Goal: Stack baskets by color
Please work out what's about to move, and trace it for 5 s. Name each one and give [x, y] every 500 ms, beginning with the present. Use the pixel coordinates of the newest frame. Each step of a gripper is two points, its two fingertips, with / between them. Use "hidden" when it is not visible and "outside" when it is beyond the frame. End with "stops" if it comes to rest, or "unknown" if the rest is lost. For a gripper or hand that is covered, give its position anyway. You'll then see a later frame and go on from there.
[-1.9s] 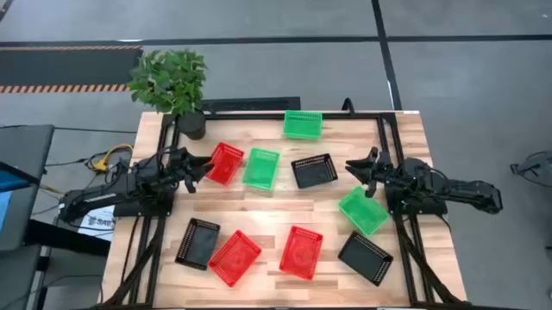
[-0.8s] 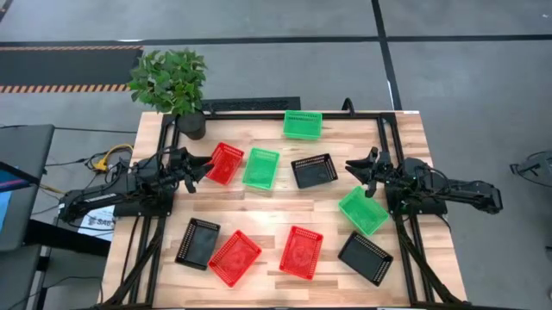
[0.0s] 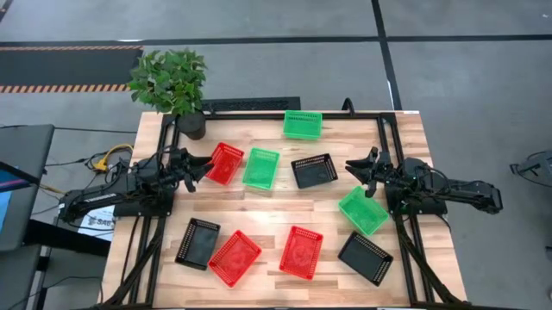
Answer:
red basket: [223, 164] [223, 164] [223, 164] [223, 164] [223, 164] [223, 164] [223, 164] [223, 164] [227, 165] [237, 173] [239, 206]
robot's left gripper: [213, 159]/[214, 165] [213, 161]/[214, 165] [205, 156]/[200, 158] [224, 158]/[225, 158] [210, 155]/[218, 157] [208, 161]/[216, 166] [205, 156]/[212, 161] [205, 163]/[212, 167] [213, 166]/[213, 166] [219, 160]/[219, 160] [225, 226]/[225, 226]

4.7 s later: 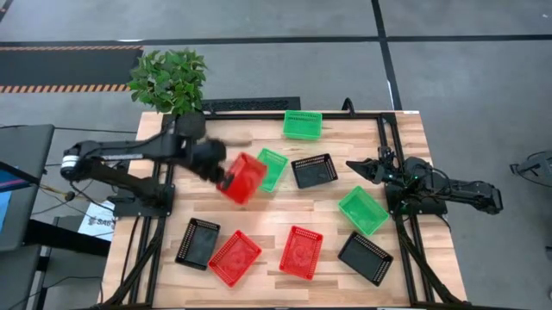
red basket: [241, 178] [238, 224] [234, 249] [233, 247] [236, 249] [241, 246] [248, 245] stops
red basket: [235, 257] [235, 257] [234, 254] [234, 250] [237, 250] [241, 248] [248, 246] stops
robot's left gripper: [225, 179]/[225, 179] [224, 245]/[224, 245] [207, 248]/[207, 248] [214, 244]/[214, 244] [217, 248]/[217, 248] [224, 249]/[224, 249] [231, 243]/[233, 244] [230, 232]/[240, 238] [205, 224]/[214, 228] [206, 215]/[214, 220] [237, 178]/[245, 182]
robot's right gripper: [347, 163]/[346, 162] [347, 163]/[346, 162] [347, 164]/[346, 163] [346, 165]/[346, 164] [346, 165]/[346, 164] [346, 165]/[346, 164] [346, 171]/[345, 170] [351, 169]/[349, 167] [350, 187]/[351, 183] [362, 215]/[363, 212] [365, 200]/[371, 195]

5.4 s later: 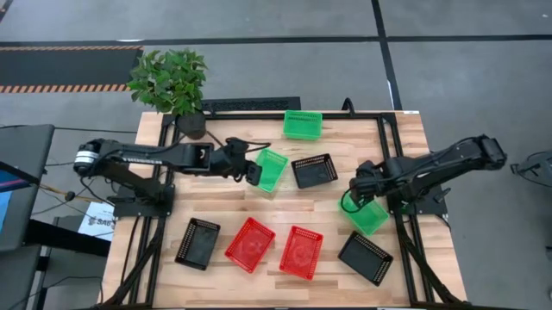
black basket: [314, 171] [314, 171] [314, 171] [314, 171] [315, 170] [319, 166] [287, 179] [239, 211] [207, 234] [199, 238] [203, 241]
robot's left gripper: [254, 164]/[262, 168] [256, 166]/[263, 171] [285, 159]/[290, 166] [302, 153]/[306, 160] [299, 159]/[301, 165] [304, 159]/[304, 159] [281, 159]/[281, 159] [211, 213]/[211, 213] [179, 244]/[179, 244] [176, 240]/[176, 240] [183, 242]/[185, 243]
robot's right gripper: [365, 193]/[375, 186] [364, 193]/[373, 188] [351, 192]/[358, 187] [356, 205]/[363, 201] [359, 211]/[366, 206] stops

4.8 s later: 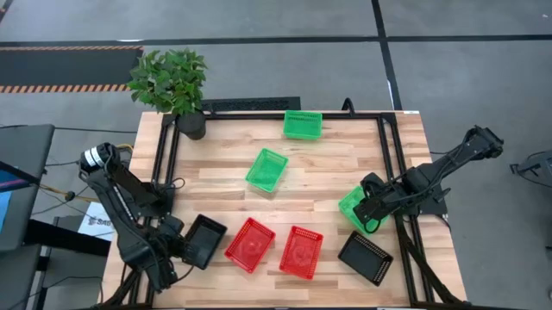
green basket: [303, 125] [303, 125] [303, 125] [303, 125] [303, 125] [303, 125] [302, 125] [302, 125] [301, 125] [299, 121] [283, 107]
robot's left gripper: [183, 244]/[183, 244] [187, 241]/[194, 244] [209, 206]/[218, 209] [251, 136]/[258, 144] [286, 114]/[291, 124] [299, 118]/[302, 128] [299, 129]/[301, 139] [298, 132]/[299, 142] [295, 136]/[295, 140] [295, 137]/[295, 138] [280, 115]/[280, 116]

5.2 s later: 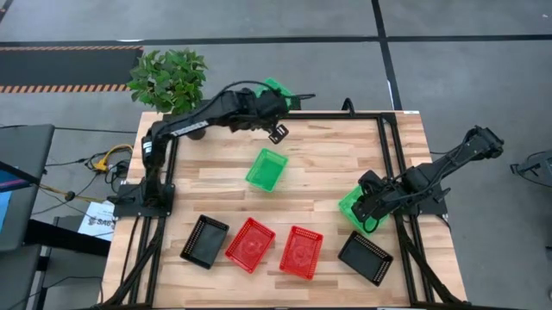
green basket: [273, 99] [265, 125] [266, 146] [265, 159] [263, 167] [262, 169] [261, 170] stops
robot's left gripper: [270, 116]/[270, 116] [270, 142]/[270, 142] [275, 161]/[275, 161] [274, 176]/[274, 176] [269, 180]/[269, 180] [268, 181]/[268, 181] [268, 185]/[268, 185] [266, 186]/[269, 189] [275, 178]/[283, 186] [314, 163]/[321, 173] [306, 161]/[313, 172]
robot's right gripper: [353, 205]/[359, 200] [351, 207]/[357, 202] [353, 211]/[359, 205] [354, 214]/[359, 208] [354, 214]/[359, 207] [354, 214]/[359, 207] [354, 213]/[359, 207] [354, 213]/[359, 206] [355, 214]/[359, 207] [369, 211]/[376, 206] [349, 206]/[356, 200]

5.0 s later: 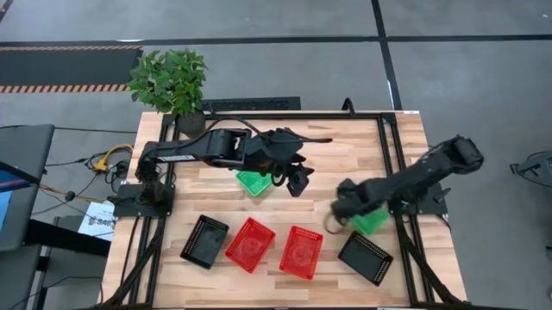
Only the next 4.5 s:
green basket: [361, 211] [327, 197] [320, 194] [320, 194] [320, 194] [320, 194] [315, 192] [302, 188] [310, 161] [272, 145]
robot's left gripper: [306, 161]/[313, 172] [287, 166]/[294, 177] [293, 166]/[298, 179] [312, 185]/[312, 197] [306, 193]/[304, 204] [309, 197]/[307, 206] [302, 201]/[300, 208] [301, 202]/[301, 202] [319, 181]/[319, 181] [276, 152]/[276, 152]
robot's right gripper: [349, 206]/[356, 200] [302, 193]/[307, 186] [351, 204]/[356, 198] [363, 213]/[369, 207] [361, 221]/[367, 214] stops

